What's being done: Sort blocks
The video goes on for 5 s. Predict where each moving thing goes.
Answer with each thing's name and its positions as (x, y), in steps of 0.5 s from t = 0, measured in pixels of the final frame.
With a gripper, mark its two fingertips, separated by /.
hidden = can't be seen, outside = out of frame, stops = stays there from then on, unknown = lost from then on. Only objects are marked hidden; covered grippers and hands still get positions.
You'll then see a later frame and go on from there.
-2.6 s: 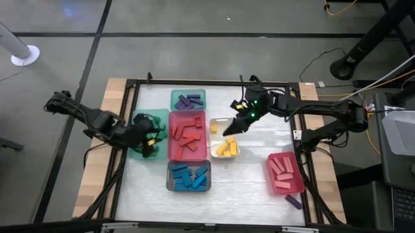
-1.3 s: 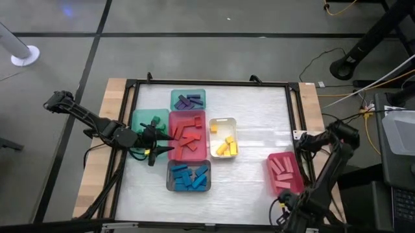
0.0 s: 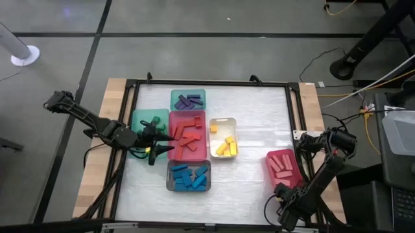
robot's left gripper: (174, 140)/(175, 147) (174, 140)/(175, 147) (174, 140)/(175, 147) (174, 140)/(175, 147) (174, 140)/(175, 147) (174, 140)/(175, 147) (174, 140)/(175, 147) (174, 140)/(175, 147) (175, 140)/(175, 147) (164, 129)/(163, 137) (152, 124)/(151, 131)
robot's right gripper: (291, 204)/(297, 197) (286, 200)/(293, 193) (283, 196)/(290, 189) (289, 207)/(296, 200) (288, 205)/(296, 198) (278, 215)/(285, 208) (275, 211)/(282, 204) (281, 211)/(288, 203) (280, 211)/(284, 207) (258, 208)/(261, 205) (215, 170)/(218, 166)

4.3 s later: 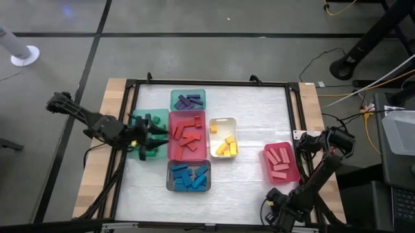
purple block: hidden hidden hidden (187, 97) (178, 104) stops
robot's left gripper: (171, 134)/(170, 142) (153, 124)/(152, 131) (152, 125)/(151, 133) (151, 126)/(151, 134) (152, 126)/(151, 134) (160, 130)/(159, 138) (164, 126)/(164, 133) (164, 117)/(165, 124) (164, 116)/(165, 123) (164, 116)/(166, 124) (163, 113)/(166, 120)
robot's right gripper: (276, 211)/(279, 208) (232, 193)/(235, 190) (192, 129)/(195, 125) (188, 96)/(191, 94) (185, 96)/(190, 93) (182, 89)/(183, 86) (216, 78)/(216, 72) (264, 88)/(268, 81) (266, 109)/(265, 104) (261, 110)/(261, 106) (267, 109)/(268, 105)

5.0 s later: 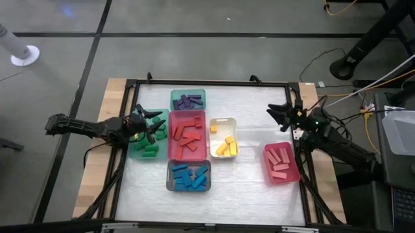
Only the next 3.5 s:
robot's right gripper: (267, 109)/(268, 105) (268, 108)/(272, 105) (266, 117)/(270, 114) (265, 120)/(268, 116) (262, 132)/(264, 127) stops

